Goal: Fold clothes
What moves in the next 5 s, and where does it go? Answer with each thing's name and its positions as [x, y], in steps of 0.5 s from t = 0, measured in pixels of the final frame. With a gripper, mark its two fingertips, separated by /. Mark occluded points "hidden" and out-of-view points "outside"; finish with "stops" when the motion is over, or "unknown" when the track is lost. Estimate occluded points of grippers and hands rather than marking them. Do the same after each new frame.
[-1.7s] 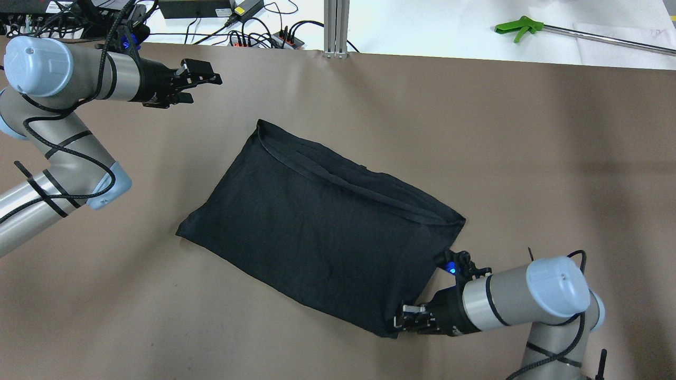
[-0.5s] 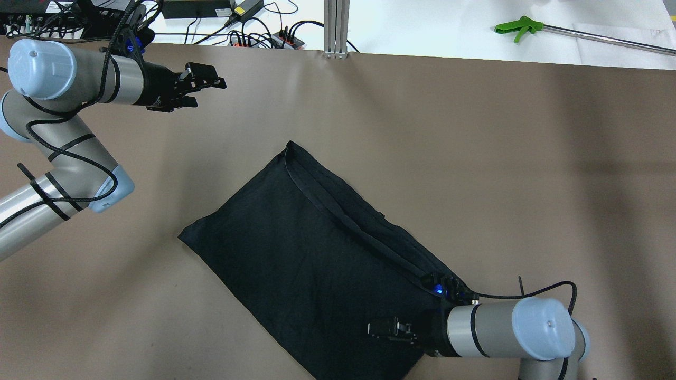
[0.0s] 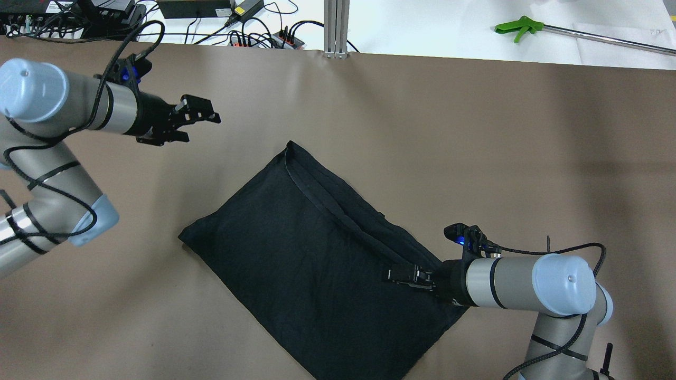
black folded garment: [322, 272] [322, 272] [322, 272] [322, 272] [322, 272] [323, 272] [324, 272] [328, 267] [335, 254] [322, 222] [312, 204]
robot's left gripper: [190, 138]/[219, 120] [173, 193]/[201, 181] [187, 226]/[215, 217] [178, 233]/[206, 224] [175, 238]/[204, 229] [182, 245]/[209, 237] [204, 242]/[204, 242] [211, 225]/[212, 224] [241, 169]/[242, 169] [254, 114]/[255, 114] [254, 94]/[259, 92]
robot's right gripper: [383, 276]/[413, 287] [398, 246]/[427, 258] [404, 237]/[433, 250] stops

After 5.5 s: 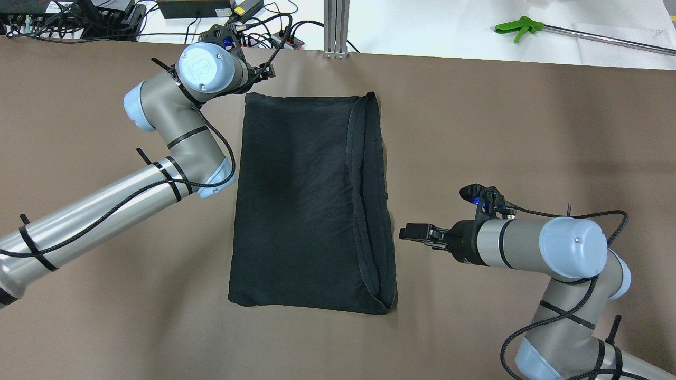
robot's left gripper: [237, 84]/[265, 76] [218, 75]/[252, 69] [191, 88]/[225, 85] [187, 91]/[221, 88] [187, 92]/[221, 90] [185, 95]/[219, 93] [184, 95]/[218, 94] [184, 93]/[218, 92] stops
robot's right gripper: [401, 234]/[432, 244] [388, 215]/[422, 219] [373, 153]/[409, 157] [351, 124]/[383, 129] [338, 112]/[366, 116] [343, 114]/[368, 117] [345, 115]/[367, 118] [349, 115]/[362, 116] [358, 112]/[358, 112] [365, 101]/[365, 101] [385, 109]/[385, 109]

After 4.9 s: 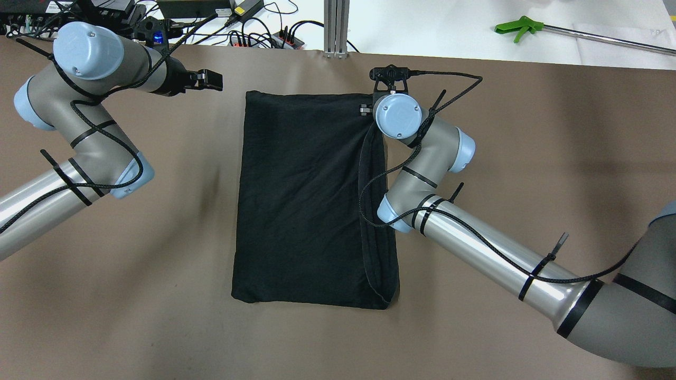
robot's right gripper: [383, 109]/[383, 109] [384, 107]/[386, 107] [365, 101]/[389, 102] [351, 119]/[383, 120] [357, 137]/[379, 138] [368, 141]/[372, 141] [383, 146]/[384, 146] [400, 150]/[401, 150] [383, 151]/[405, 149] [368, 166]/[402, 167] [369, 180]/[398, 181]

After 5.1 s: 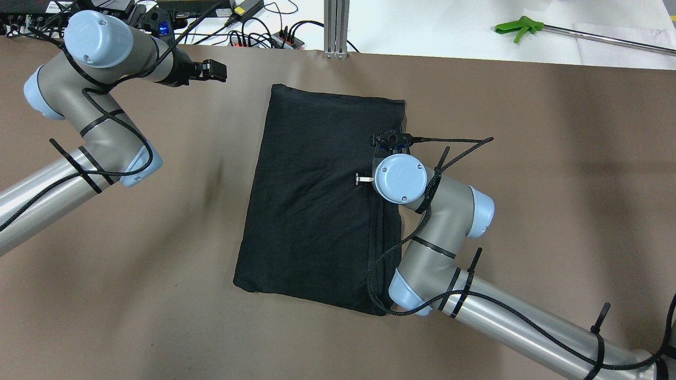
black folded garment: [327, 199] [328, 200] [337, 202] [340, 203] [340, 203] [340, 203] [340, 203] [341, 203] [345, 203] stops
robot's right gripper: [370, 181]/[396, 182] [386, 181]/[387, 181] [405, 189]/[405, 189] [400, 190]/[415, 190] [390, 183]/[425, 183] [394, 173]/[429, 173] [398, 173]/[432, 173] [417, 185]/[451, 184] [436, 190]/[471, 189] [420, 185]/[455, 189] [402, 201]/[437, 208]

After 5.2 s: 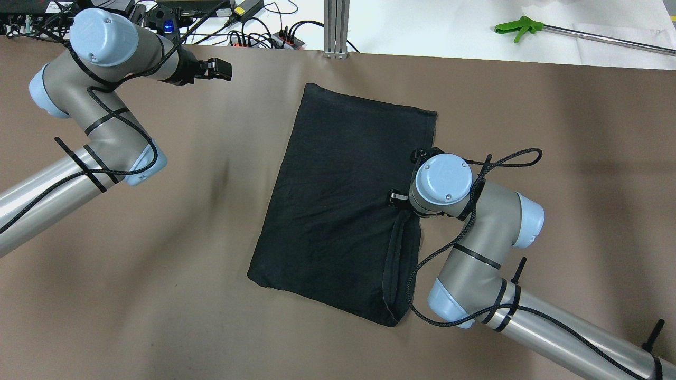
robot's right gripper: [400, 206]/[435, 213] [398, 208]/[433, 214] [413, 215]/[448, 221] [443, 229]/[481, 234] [415, 227]/[454, 232] [387, 249]/[425, 252] [378, 252]/[416, 253] [389, 257]/[427, 258] [420, 270]/[459, 272] [407, 265]/[447, 266] [385, 239]/[422, 237]

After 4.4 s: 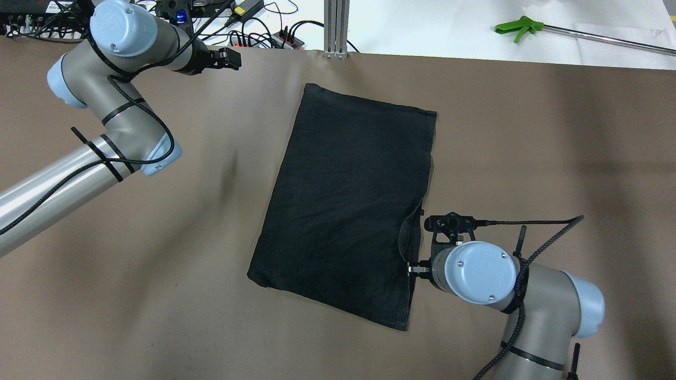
robot's right gripper: [416, 270]/[456, 272] [385, 242]/[423, 240] [393, 235]/[429, 232] [430, 249]/[467, 245] [419, 238]/[458, 238] [370, 239]/[402, 256] [369, 275]/[397, 294] [368, 292]/[398, 310] [354, 287]/[380, 302] [352, 280]/[356, 283] [353, 279]/[356, 281]

